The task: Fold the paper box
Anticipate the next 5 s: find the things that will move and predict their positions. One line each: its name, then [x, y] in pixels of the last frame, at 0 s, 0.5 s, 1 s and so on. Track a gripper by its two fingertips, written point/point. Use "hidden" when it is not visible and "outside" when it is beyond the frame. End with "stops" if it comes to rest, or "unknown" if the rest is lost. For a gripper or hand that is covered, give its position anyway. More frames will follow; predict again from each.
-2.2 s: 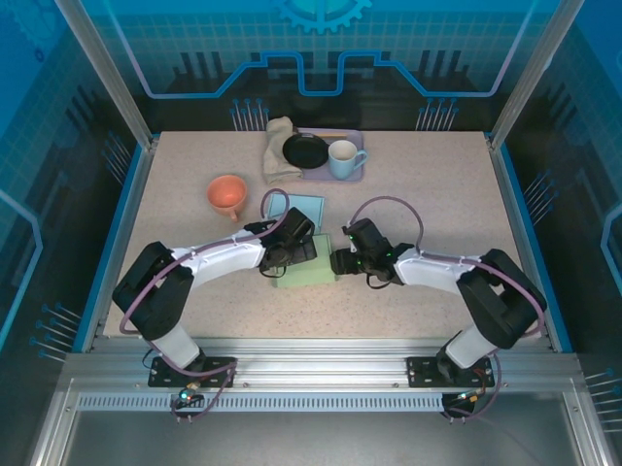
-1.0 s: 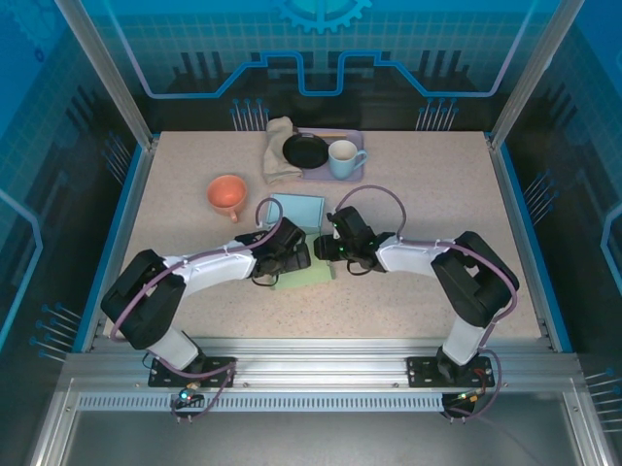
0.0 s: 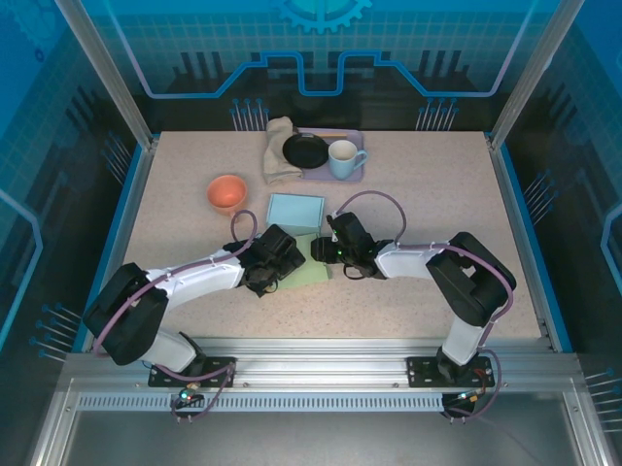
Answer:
green paper box: [299, 262] [299, 264] [298, 263] [299, 260] [301, 255] stops
robot's left gripper: [269, 282]/[295, 261] [266, 284]/[293, 264] [269, 283]/[293, 264] [267, 278]/[293, 260] [266, 268]/[295, 256] [254, 268]/[287, 259] [262, 261]/[294, 251] [267, 250]/[298, 242] [268, 256]/[298, 247] [268, 257]/[299, 247] [271, 261]/[302, 250]

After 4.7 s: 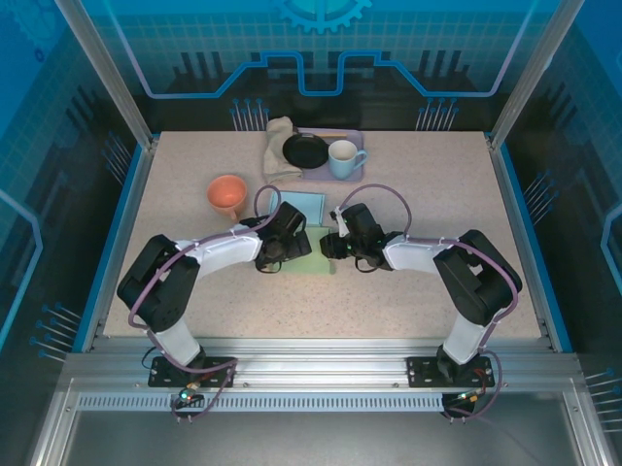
robot's left gripper: [270, 259]/[301, 249] [270, 262]/[301, 250] [269, 261]/[299, 246] [265, 270]/[293, 250] [270, 274]/[297, 254] [271, 275]/[298, 255] [272, 272]/[298, 252] stops
robot's right gripper: [324, 245]/[335, 242] [325, 245]/[335, 242] [324, 245]/[335, 242] [325, 245]/[335, 242] [325, 245]/[335, 242] [324, 245]/[335, 242] [324, 245]/[334, 242] [323, 245]/[334, 242] [327, 250]/[340, 247] [325, 259]/[340, 256] [328, 235]/[341, 234]

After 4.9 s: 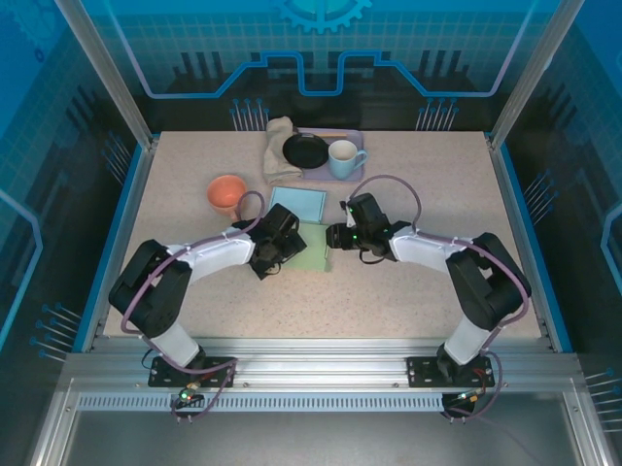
green paper box: [301, 247] [300, 244] [299, 243] [298, 244] [298, 243] [300, 242] [305, 234] stops
robot's left gripper: [270, 267]/[296, 248] [262, 266]/[291, 248] [258, 261]/[288, 247] [263, 253]/[293, 240] [266, 253]/[295, 239] [268, 254]/[296, 239] [274, 249]/[301, 233] stops
robot's right gripper: [330, 236]/[343, 236] [324, 231]/[333, 231] [324, 233]/[333, 231] [322, 234]/[330, 232] [322, 233]/[331, 230] [322, 232]/[331, 229] [325, 235]/[337, 233] [325, 244]/[336, 243] [323, 251]/[332, 250] stops

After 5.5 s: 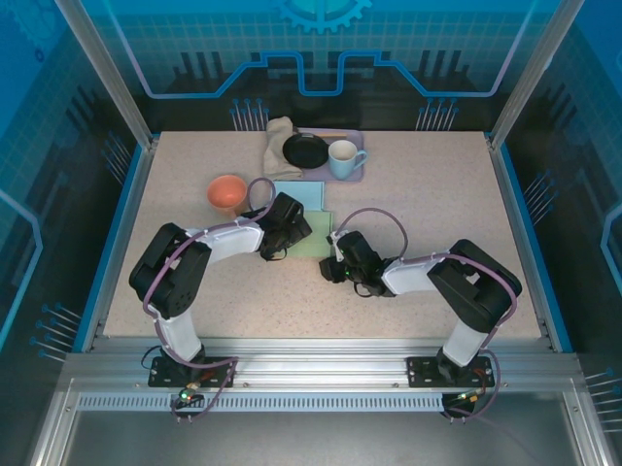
green paper box: [304, 234] [304, 234] [304, 234] [304, 234] [304, 234] [304, 234] [304, 234] [304, 234] [305, 234] [311, 243] [312, 248]
robot's left gripper: [274, 249]/[300, 232] [274, 249]/[300, 232] [274, 249]/[300, 232] [274, 249]/[300, 232] [274, 249]/[300, 232] [274, 249]/[300, 232] [274, 249]/[300, 232] [274, 249]/[300, 233] [276, 250]/[302, 234] [290, 264]/[318, 251] [281, 271]/[313, 260]
robot's right gripper: [323, 264]/[333, 261] [326, 261]/[336, 258] [324, 252]/[335, 250] [323, 251]/[332, 250] [323, 251]/[332, 251] [323, 251]/[331, 251] [323, 252]/[332, 250] [327, 254]/[335, 251] [328, 250]/[336, 247] [340, 238]/[348, 236] [346, 237]/[348, 237]

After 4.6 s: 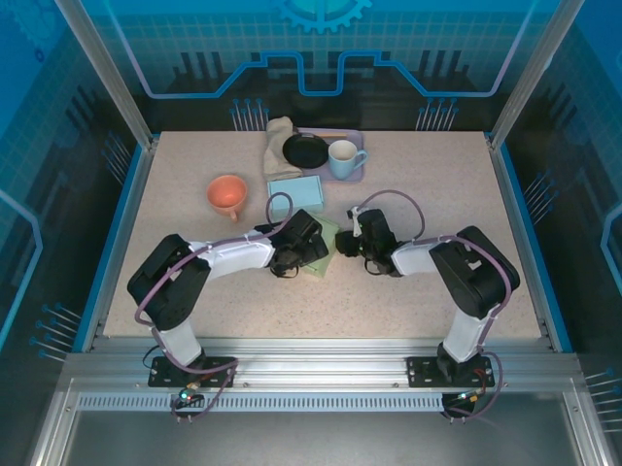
green paper box: [313, 246] [312, 249] [311, 252] [313, 254] [317, 255] [319, 255] [318, 254] [315, 255] [314, 256] [315, 256] [329, 249]
robot's left gripper: [289, 266]/[318, 253] [276, 265]/[309, 255] [280, 238]/[312, 236] [306, 238]/[335, 239] [290, 241]/[320, 237] [285, 265]/[316, 260] [295, 270]/[325, 262] [273, 266]/[303, 253] [281, 283]/[310, 269] [290, 279]/[315, 264] [300, 258]/[324, 245]
robot's right gripper: [338, 238]/[347, 237] [349, 236]/[349, 236] [342, 247]/[342, 247] [343, 246]/[343, 246] [351, 252]/[351, 252] [337, 281]/[337, 281] [332, 280]/[332, 280] [337, 276]/[338, 276] [336, 229]/[349, 225] [324, 232]/[336, 228] [345, 236]/[356, 236]

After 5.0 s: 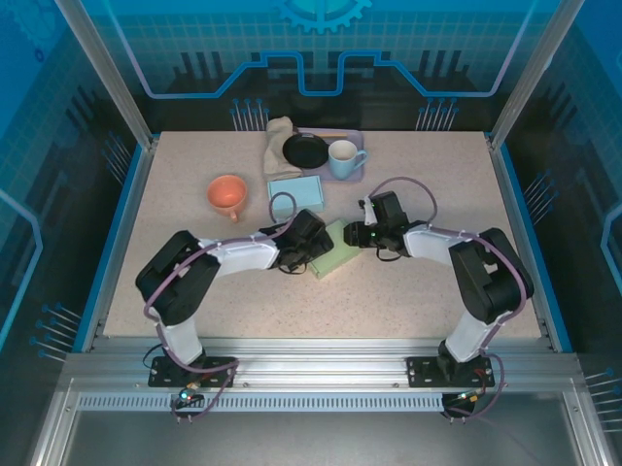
green paper box: [329, 249] [367, 232] [368, 223] [369, 217] stops
robot's left gripper: [301, 258]/[324, 245] [338, 230]/[362, 223] [345, 208]/[370, 204] [338, 197]/[369, 194] [298, 197]/[332, 195] [203, 227]/[239, 222] [186, 234]/[219, 227] [202, 219]/[234, 217] stops
robot's right gripper: [346, 236]/[357, 236] [382, 226]/[393, 229] [388, 213]/[398, 217] [391, 200]/[403, 204] [409, 200]/[438, 204] [407, 219]/[440, 218] [402, 221]/[435, 217] stops

